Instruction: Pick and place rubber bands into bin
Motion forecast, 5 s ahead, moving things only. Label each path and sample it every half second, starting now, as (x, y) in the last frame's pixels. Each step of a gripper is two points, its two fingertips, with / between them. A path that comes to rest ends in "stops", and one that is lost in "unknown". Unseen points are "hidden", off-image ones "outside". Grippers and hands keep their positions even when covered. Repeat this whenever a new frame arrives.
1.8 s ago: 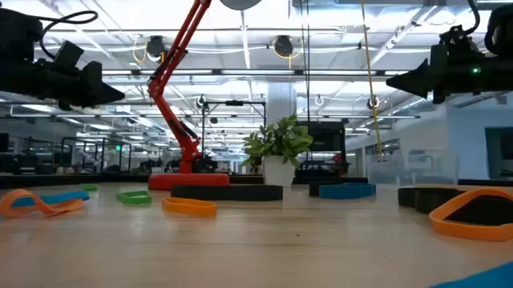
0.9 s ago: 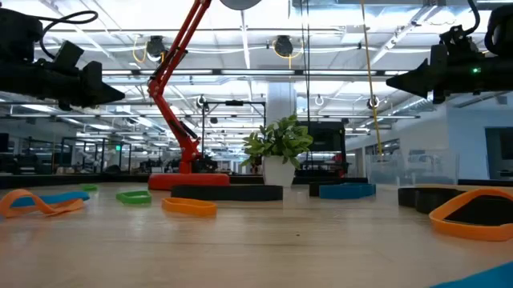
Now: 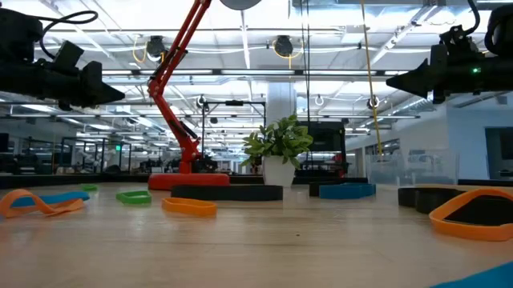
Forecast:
robot's right gripper: (387, 94)/(388, 95) (387, 94)/(388, 95) (387, 94)/(388, 95) (387, 95)/(388, 95) (387, 95)/(388, 95) (387, 97)/(387, 97) (386, 95)/(387, 99) (386, 94)/(388, 100) (388, 72)/(389, 79) (377, 67)/(375, 74) (390, 132)/(390, 137)

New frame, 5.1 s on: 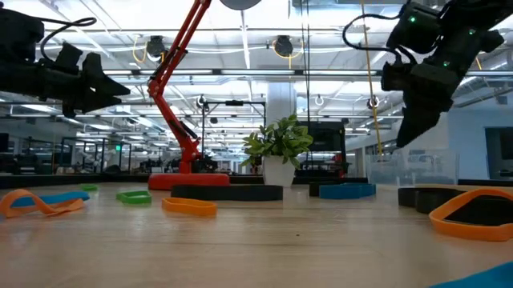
tan rubber band: (455, 189) (455, 189) (455, 189) (454, 188) (401, 157) (381, 112) (399, 113) (413, 144) (411, 158) (412, 161) (403, 182)
robot's right gripper: (399, 140)/(399, 144) (430, 166)/(431, 167) (438, 187)/(438, 186) (440, 191)/(440, 191) (387, 145)/(387, 145) (354, 69)/(354, 69) (387, 78)/(387, 78) (404, 117)/(404, 117) (410, 144)/(410, 144) (411, 148)/(413, 148) (400, 145)/(408, 143)

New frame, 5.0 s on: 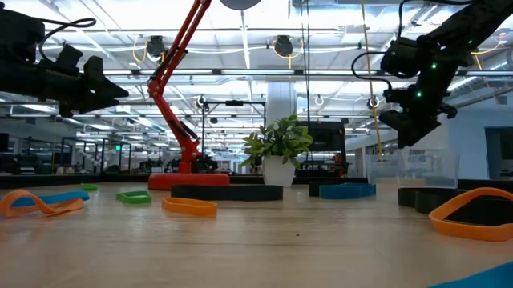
blue rubber band: (348, 190) (348, 190) (348, 190) (348, 190) (350, 190) (354, 190) (359, 152) (340, 90) (388, 97) (413, 110) (417, 130)
robot's right gripper: (400, 145)/(408, 143) (345, 107)/(346, 109) (352, 139)/(350, 138) (361, 179)/(360, 176) (366, 192)/(365, 190) (367, 188)/(367, 188) (344, 115)/(344, 115) (352, 71)/(352, 71) (379, 62)/(379, 62) (396, 86)/(396, 86) (408, 124)/(408, 124)

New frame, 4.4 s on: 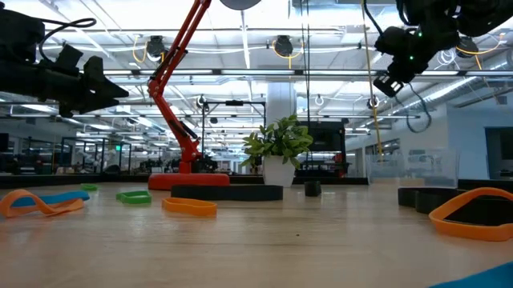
blue rubber band: (412, 106) (416, 126) (421, 146) (425, 166) (422, 166) (425, 167) (426, 168) (426, 168) (423, 170) (413, 178) (413, 178)
robot's right gripper: (398, 78)/(398, 78) (406, 118)/(406, 118) (411, 135)/(411, 135) (408, 138)/(409, 137) (403, 144)/(404, 144) (408, 150)/(409, 150) (410, 150)/(411, 150) (413, 158)/(415, 158) (411, 158)/(416, 157) (398, 144)/(405, 143) (341, 68)/(342, 72)

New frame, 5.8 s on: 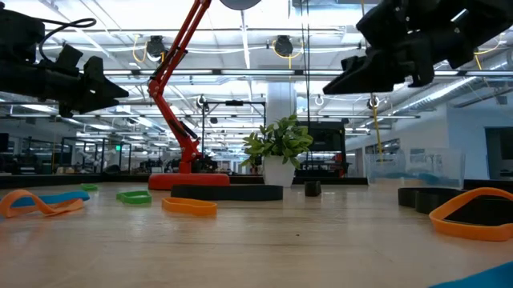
small black rubber band: (313, 189) (313, 189) (312, 188) (311, 187) (310, 186) (329, 151) (350, 115) (370, 88) (389, 123) (400, 145) (407, 158)
robot's right gripper: (331, 91)/(325, 91) (319, 124)/(311, 122) (318, 170)/(310, 165) (320, 193)/(313, 187) (317, 192)/(316, 191) (306, 122)/(306, 121) (353, 68)/(353, 68) (371, 92)/(371, 92) (390, 124)/(390, 124) (402, 145)/(402, 145) (410, 159)/(410, 159)

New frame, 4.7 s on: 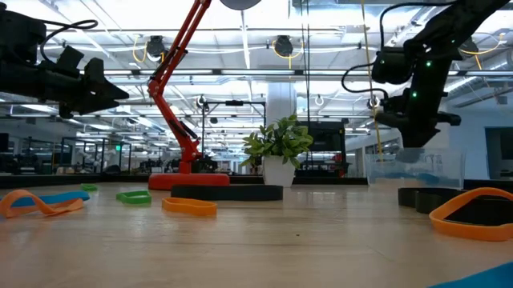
small black rubber band: (407, 156) (407, 159) (410, 168) (411, 173) (411, 173) (411, 173) (411, 173) hidden hidden hidden hidden
large black rubber band: (459, 205) (459, 205) (459, 205) (459, 205) (459, 205) (459, 205) (459, 205) (459, 205) (453, 200) (427, 170) (406, 118)
robot's right gripper: (409, 155)/(409, 155) (407, 159)/(409, 159) (408, 156)/(413, 155) (366, 119)/(370, 122) (356, 74)/(348, 81) (379, 99)/(362, 103) (406, 155)/(384, 157) (420, 198)/(396, 197) (402, 198)/(400, 197) (355, 126)/(355, 126) (374, 49)/(374, 49)

